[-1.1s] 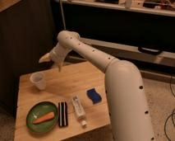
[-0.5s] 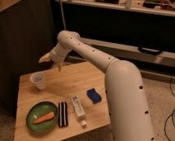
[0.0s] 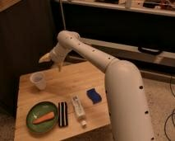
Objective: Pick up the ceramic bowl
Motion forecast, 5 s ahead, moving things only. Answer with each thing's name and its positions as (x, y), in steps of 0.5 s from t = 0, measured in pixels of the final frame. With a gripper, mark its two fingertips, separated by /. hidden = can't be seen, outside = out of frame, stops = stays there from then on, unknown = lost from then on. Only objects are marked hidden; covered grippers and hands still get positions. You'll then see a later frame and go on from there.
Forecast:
green ceramic bowl: (42, 117) (42, 117) (42, 117) (42, 117) (42, 117) (42, 117) (42, 117) (42, 117) (42, 117) (42, 118) (39, 121)
orange carrot: (44, 118) (44, 118) (44, 118) (44, 118) (44, 118) (44, 118) (44, 118) (44, 118) (44, 118) (44, 119) (42, 121)
robot's right gripper: (57, 71)/(39, 63) (57, 71)/(39, 63) (57, 71)/(39, 63) (57, 71)/(39, 63) (64, 78)/(46, 73) (63, 90)/(44, 93) (62, 91)/(43, 96) (59, 96)/(42, 102) (55, 99)/(40, 106) (53, 103)/(39, 109) (49, 107)/(43, 110)

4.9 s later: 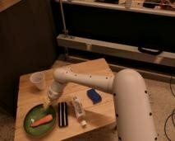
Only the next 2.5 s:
green ceramic bowl: (40, 120) (36, 122) (35, 121) (35, 120) (34, 119) (33, 119)
orange carrot: (43, 121) (39, 122) (37, 122) (37, 121) (37, 120) (36, 119)
robot's right gripper: (50, 106)/(43, 110) (50, 108)/(45, 111) (52, 108)/(43, 113) (51, 110)/(41, 115) (49, 112)/(43, 115) (45, 110)/(44, 110)

